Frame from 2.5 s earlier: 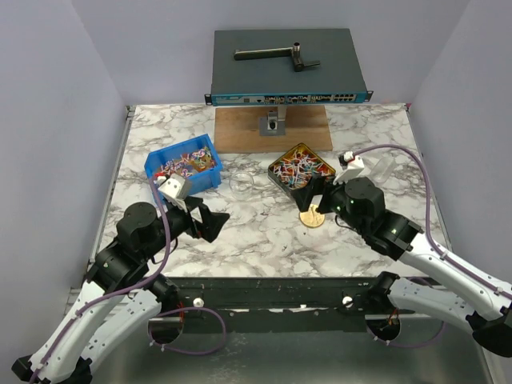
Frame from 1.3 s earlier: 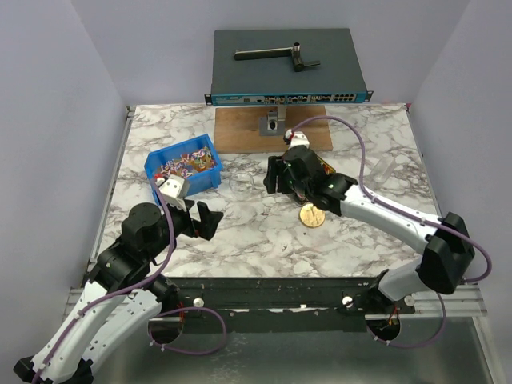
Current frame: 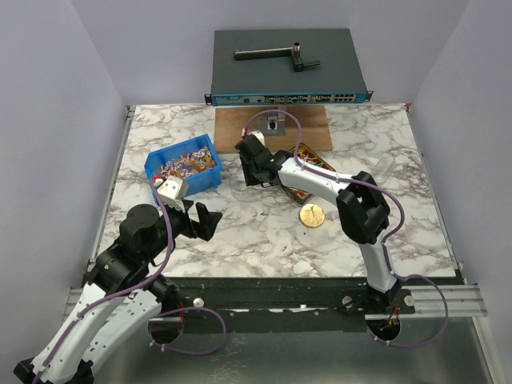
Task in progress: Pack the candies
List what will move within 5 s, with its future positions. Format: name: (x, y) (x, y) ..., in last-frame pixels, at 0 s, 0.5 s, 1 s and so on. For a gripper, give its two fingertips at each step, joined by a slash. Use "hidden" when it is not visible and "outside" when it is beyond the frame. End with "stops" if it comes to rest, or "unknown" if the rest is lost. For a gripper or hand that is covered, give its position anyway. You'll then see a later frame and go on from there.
clear round jar: (242, 188) (244, 190) (246, 193) (255, 210) (267, 230) (276, 243) (278, 246) stops
robot's right gripper: (248, 181)/(256, 179) (252, 183)/(254, 183) (258, 188)/(258, 188) (266, 204)/(266, 204) (278, 225)/(278, 225) (289, 239)/(289, 239) (289, 241)/(292, 241) (285, 233)/(296, 230) (294, 211)/(310, 210) (294, 206)/(316, 206) (295, 205)/(316, 204)

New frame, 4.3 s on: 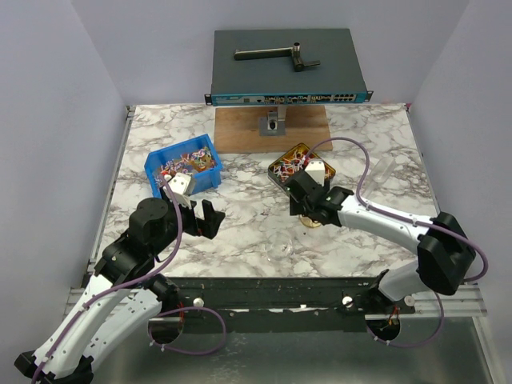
gold round lid: (312, 216) (312, 216) (311, 217) (310, 219) (310, 229) (306, 238) (306, 252) (309, 255) stops
robot's left gripper: (197, 202)/(224, 213) (197, 202)/(224, 213) (197, 202)/(224, 213) (197, 202)/(224, 213) (196, 202)/(223, 212) (196, 202)/(223, 212) (195, 202)/(222, 212) (195, 202)/(222, 212) (195, 202)/(223, 212) (199, 186)/(226, 196) (196, 175)/(219, 179)
robot's right gripper: (296, 206)/(316, 205) (294, 206)/(316, 205) (296, 204)/(317, 202) (296, 206)/(314, 205) (300, 216)/(317, 216) (295, 226)/(312, 225) (296, 238)/(313, 238) (301, 238)/(318, 239) (286, 210)/(305, 210) (281, 202)/(301, 201) (286, 202)/(305, 200)

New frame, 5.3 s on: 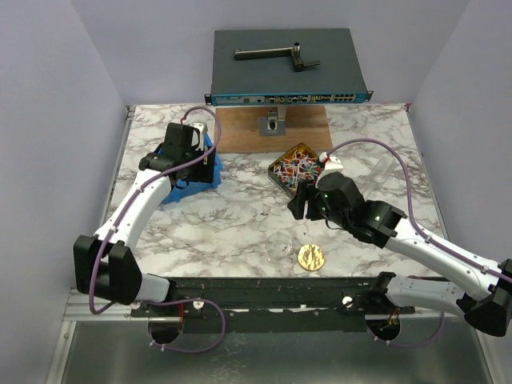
blue bin of candies: (183, 170) (183, 171) (182, 173) (182, 179) (185, 190) (191, 193) (209, 194) (228, 190) (240, 187) stops
robot's left gripper: (190, 173)/(212, 176) (184, 171)/(208, 174) (187, 176)/(206, 179) (192, 178)/(202, 179) (206, 184)/(209, 184) (216, 186)/(219, 185) (232, 183)/(235, 181) (249, 175)/(250, 173) (260, 172)/(263, 170) (255, 178)/(264, 173) (242, 182)/(253, 181)
robot's right gripper: (289, 204)/(307, 202) (289, 205)/(308, 202) (289, 206)/(308, 203) (291, 209)/(309, 205) (291, 211)/(309, 208) (292, 213)/(311, 209) (297, 214)/(316, 211) (305, 216)/(325, 213) (306, 217)/(327, 213) (302, 212)/(324, 209) (296, 203)/(316, 200)

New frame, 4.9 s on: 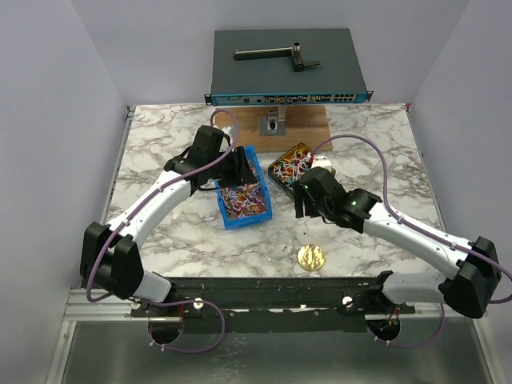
robot's left gripper: (245, 182)/(256, 180) (227, 188)/(242, 192) (217, 205)/(233, 213) (216, 204)/(233, 213) (216, 204)/(233, 213) (214, 204)/(231, 212) (213, 203)/(232, 213) (207, 201)/(231, 212) stops
robot's right gripper: (296, 205)/(317, 202) (286, 191)/(303, 188) (279, 186)/(292, 183) (284, 190)/(288, 189) (280, 188)/(280, 187) (273, 188)/(283, 187) (287, 180)/(305, 180) (322, 186)/(346, 192) (345, 184)/(371, 196) (352, 187)/(374, 200) (357, 191)/(375, 202)

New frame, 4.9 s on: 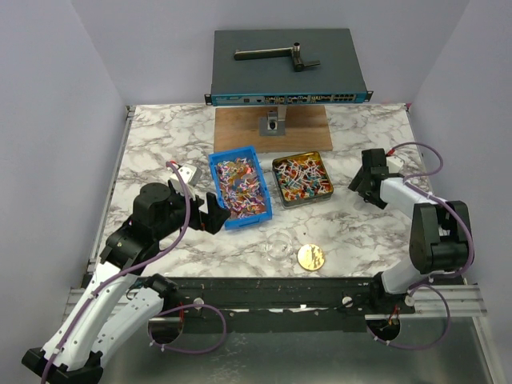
clear plastic scoop: (377, 179) (380, 176) (382, 174) (389, 150) (360, 139) (306, 154) (262, 190) (254, 222) (253, 229) (253, 235) (252, 238)
robot's left gripper: (205, 201)/(230, 212) (205, 201)/(230, 211) (206, 202)/(231, 212) (205, 201)/(230, 211) (205, 201)/(230, 211) (206, 200)/(231, 210) (209, 210)/(233, 217) (216, 218)/(237, 224) (223, 226)/(239, 231) (226, 231)/(238, 235) (230, 234)/(235, 236)
robot's right gripper: (357, 190)/(376, 202) (361, 194)/(368, 198) (365, 188)/(370, 192) (373, 176)/(378, 179) (345, 167)/(351, 168) (300, 187)/(306, 185) (279, 211)/(284, 206) (281, 237)/(284, 231) (281, 238)/(283, 231) (283, 241)/(284, 234) (280, 245)/(281, 237)

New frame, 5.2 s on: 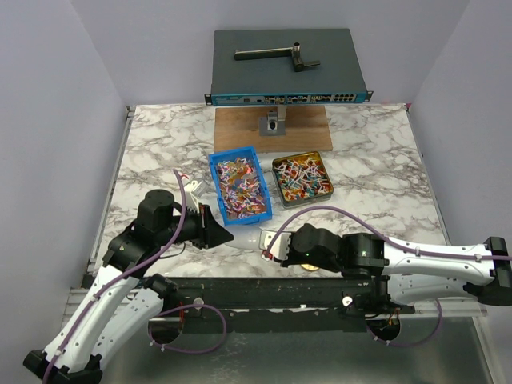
clear plastic scoop: (252, 238) (254, 239) (257, 241) (259, 243) (260, 243) (261, 243) (260, 237) (264, 226) (268, 218) (273, 222) (275, 225)
robot's left gripper: (232, 236)/(234, 236) (233, 236)/(233, 236) (237, 238)/(237, 238) (239, 239)/(239, 239) (240, 240)/(240, 240) (241, 240)/(241, 240) (234, 233)/(246, 237) (209, 209)/(234, 208) (197, 195)/(218, 187) (210, 189)/(222, 182) (216, 187)/(222, 183)
robot's right gripper: (280, 244)/(281, 237) (281, 244)/(282, 236) (276, 251)/(279, 232) (274, 249)/(276, 233) (271, 249)/(272, 238) (271, 248)/(273, 240) (271, 244)/(273, 236) (278, 234)/(282, 228) (280, 231)/(284, 225) (283, 235)/(287, 229) (284, 239)/(289, 233)

